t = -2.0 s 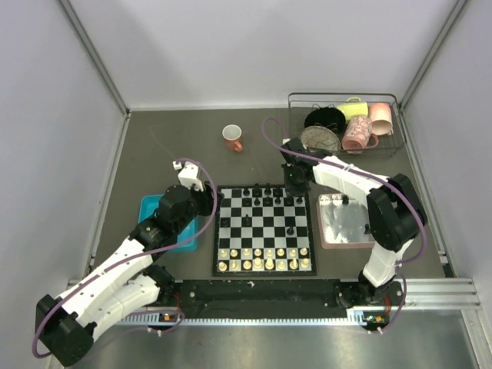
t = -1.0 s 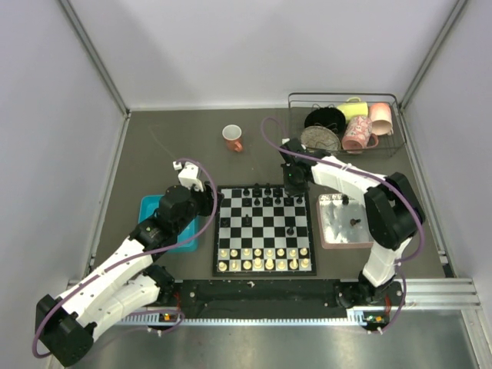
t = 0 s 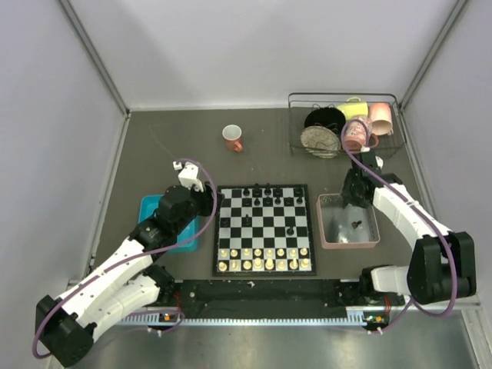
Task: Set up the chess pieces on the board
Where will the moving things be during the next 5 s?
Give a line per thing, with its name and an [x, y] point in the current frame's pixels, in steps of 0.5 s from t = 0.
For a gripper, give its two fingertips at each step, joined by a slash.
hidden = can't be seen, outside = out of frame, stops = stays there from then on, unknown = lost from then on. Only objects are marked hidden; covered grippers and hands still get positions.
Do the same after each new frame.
pink metal tray: [348, 221] [348, 221] [347, 217] [346, 213] stops
black pawn: [345, 200] [344, 201] [343, 199] [343, 197] [343, 195] [343, 195] [341, 201] [340, 206] [340, 207] [340, 206] [322, 174]
black pawn: [357, 224] [360, 228] [362, 225] [361, 222] [356, 218] [353, 213] stops
robot's right gripper: [342, 200]/[353, 203] [344, 197]/[352, 199] [344, 196]/[350, 197] [344, 191]/[349, 192] [344, 190]/[348, 191] [346, 190]/[347, 190] [343, 195]/[344, 195] [338, 200]/[346, 201] [340, 200]/[344, 201] [341, 201]/[342, 201] [333, 170]/[334, 170]

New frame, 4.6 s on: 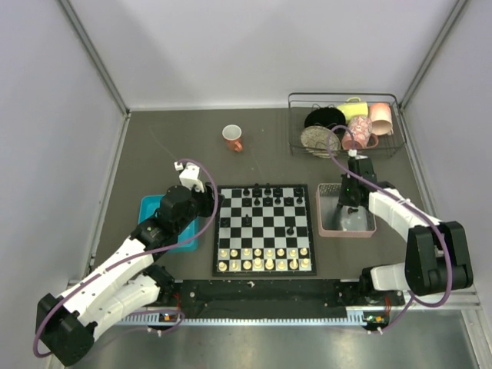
black pawn: [340, 205] [317, 166] [238, 177] [233, 193] [233, 200] stops
robot's left gripper: [210, 194]/[223, 196] [208, 194]/[220, 195] [184, 192]/[196, 189] [183, 196]/[195, 192] [183, 197]/[196, 193] [183, 197]/[196, 193] [184, 197]/[196, 193] [182, 197]/[195, 193] [201, 202]/[214, 201] [218, 214]/[230, 215] [220, 213]/[229, 213]
robot's right gripper: [342, 201]/[342, 201] [319, 161]/[320, 161] [238, 172]/[239, 171] [231, 190]/[231, 190] [232, 197]/[232, 197] [234, 199]/[234, 199] [234, 200]/[235, 199] [229, 197]/[238, 192] [264, 178]/[276, 174] [292, 198]/[304, 196] [294, 201]/[307, 200]

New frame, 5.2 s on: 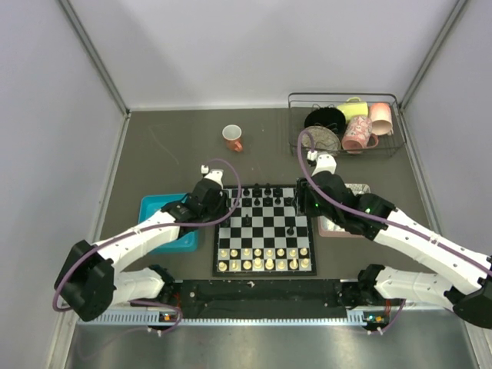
black rook: [224, 222] [224, 222] [224, 222] hidden hidden hidden hidden [226, 192] stops
robot's left gripper: [220, 214]/[229, 215] [221, 216]/[229, 217] [223, 217]/[229, 218] [223, 216]/[226, 217] [224, 178]/[228, 179] [224, 177]/[228, 177] [225, 185]/[229, 185] [225, 186]/[228, 187] [225, 186]/[228, 186] [225, 187]/[228, 187] [220, 186]/[231, 187]

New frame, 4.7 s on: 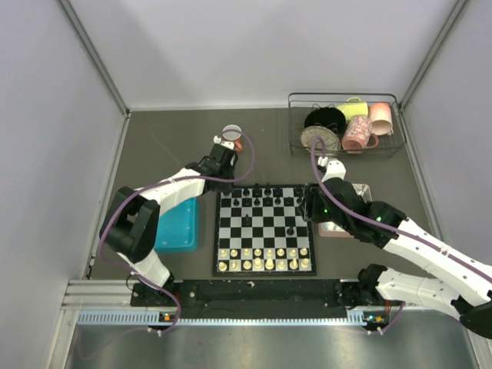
black knight: [291, 230] [291, 230] [291, 230] [291, 230] [292, 230] [298, 228] [300, 227] [301, 227] stops
robot's left gripper: [223, 186]/[230, 187] [216, 177]/[229, 178] [224, 197]/[238, 199] [224, 200]/[238, 201] [228, 203]/[241, 205] [243, 215]/[253, 217] [243, 215]/[251, 217] [246, 216]/[249, 217] [248, 203]/[248, 203] [231, 173]/[231, 173] [234, 180]/[234, 180]
robot's right gripper: [300, 207]/[313, 205] [298, 209]/[311, 207] [293, 226]/[305, 227] [291, 226]/[298, 227] [293, 227]/[294, 227] [300, 225]/[300, 225] [302, 224]/[302, 224] [303, 223]/[304, 223] [305, 222]/[305, 222] [307, 225]/[307, 225] [307, 225]/[308, 225]

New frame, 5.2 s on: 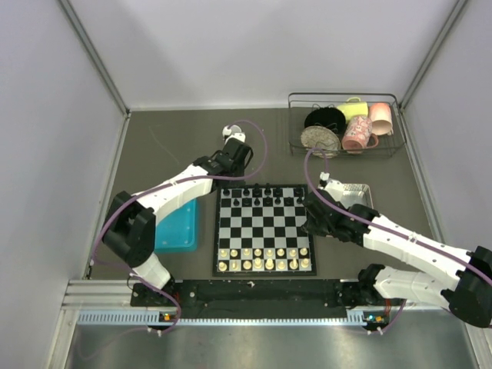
black knight: [304, 228] [304, 228] [304, 228] [304, 228] [305, 229] [306, 231] [306, 231] [306, 231] [302, 210] [294, 174] [288, 175]
robot's left gripper: [236, 179]/[236, 179] [237, 183]/[237, 183] [237, 186]/[237, 186] [237, 186]/[237, 186] [236, 186]/[238, 186] [236, 186]/[238, 186] [236, 187]/[237, 187] [233, 187]/[239, 187] [234, 176]/[241, 176] [206, 166]/[224, 166] [197, 183]/[217, 183]
robot's right gripper: [307, 225]/[308, 225] [307, 225]/[308, 225] [307, 225]/[308, 225] [307, 225]/[308, 225] [307, 225]/[308, 225] [309, 227]/[310, 228] [309, 227]/[310, 228] [309, 227]/[310, 228] [309, 226]/[310, 226] [296, 168]/[297, 168] [288, 177]/[289, 176]

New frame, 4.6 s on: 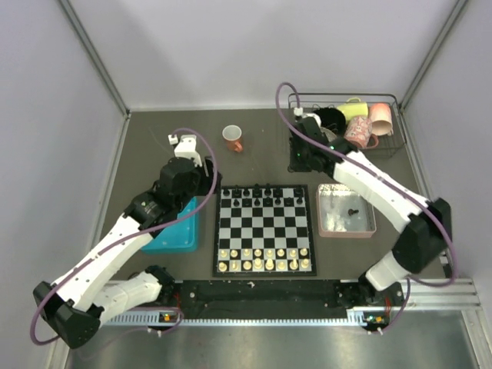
black knight: [291, 169] [287, 177] [288, 187] [289, 190] stops
robot's left gripper: [201, 175]/[220, 175] [198, 185]/[218, 185] [201, 187]/[221, 187] [202, 187]/[222, 187] [202, 188]/[222, 188] [203, 189]/[222, 188] [203, 189]/[223, 189] [205, 189]/[224, 189] [206, 190]/[226, 190] stops
robot's right gripper: [292, 165]/[293, 165] [288, 178]/[288, 178] [289, 184]/[290, 183] [289, 186]/[290, 186] [289, 188]/[290, 187] [287, 188]/[291, 187] [286, 188]/[291, 187] [315, 158]/[326, 159] [345, 199]/[358, 205] [346, 203]/[356, 212] [348, 204]/[357, 213]

